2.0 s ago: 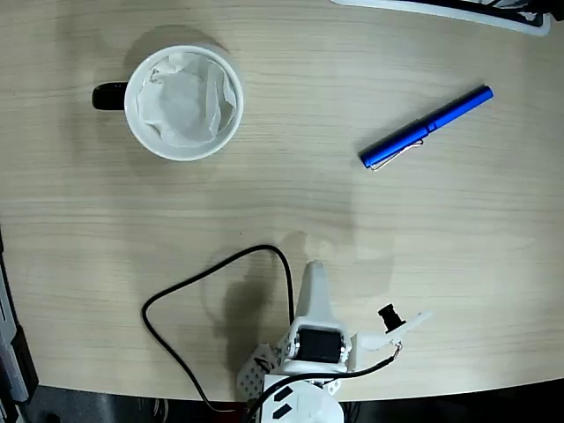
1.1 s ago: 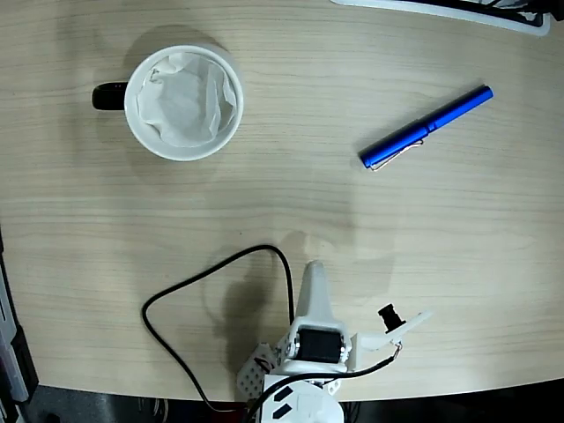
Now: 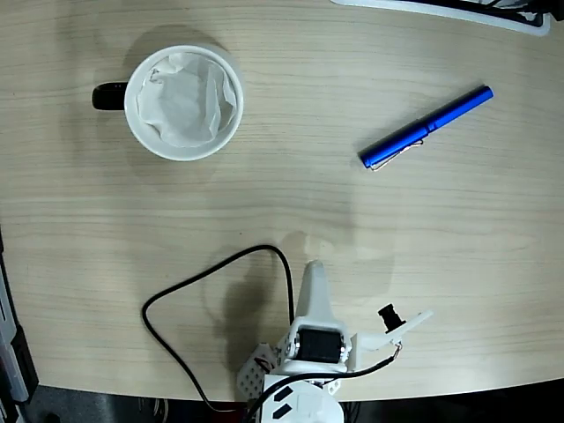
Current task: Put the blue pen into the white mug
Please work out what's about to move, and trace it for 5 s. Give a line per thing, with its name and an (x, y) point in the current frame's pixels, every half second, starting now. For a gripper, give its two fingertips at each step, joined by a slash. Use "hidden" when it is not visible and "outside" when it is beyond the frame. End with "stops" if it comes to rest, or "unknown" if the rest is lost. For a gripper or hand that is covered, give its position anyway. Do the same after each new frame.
gripper: (314, 265)/(314, 265) (314, 265)/(314, 265) (320, 263)/(320, 263) (338, 264)/(338, 264) (363, 266)/(363, 266) (397, 239)/(397, 239) (413, 203)/(412, 201) (418, 170)/(406, 158) (415, 165)/(376, 130) (393, 168)/(365, 125) (398, 151)/(372, 107)

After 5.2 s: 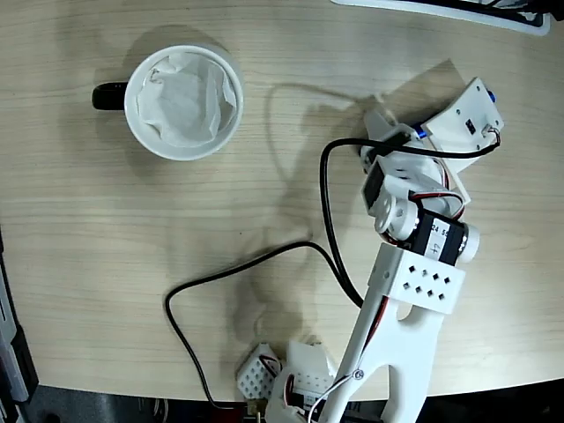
blue pen: (428, 129) (425, 127) (421, 125) (408, 138) (391, 152) (324, 169) (250, 176) (176, 184) (117, 176) (128, 164) (159, 119)
gripper: (393, 148)/(376, 120) (394, 146)/(389, 138) (394, 146)/(389, 138) (374, 159)/(370, 150) (351, 174)/(348, 164) (270, 176)/(269, 167) (173, 186)/(173, 179) (96, 214)/(101, 208) (66, 197)/(73, 193) (84, 182)/(91, 177) (97, 165)/(118, 150)

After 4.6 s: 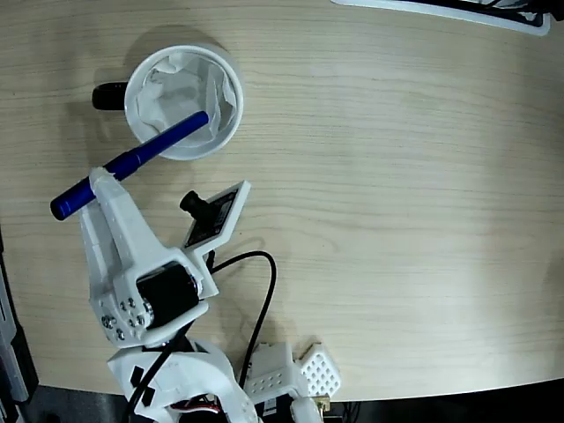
blue pen: (130, 163) (161, 113) (158, 74) stops
gripper: (85, 181)/(92, 176) (103, 162)/(129, 145) (172, 166)/(174, 165) (284, 190)/(284, 190) (330, 224)/(330, 224) (319, 250)/(319, 250) (314, 259)/(314, 259) stops

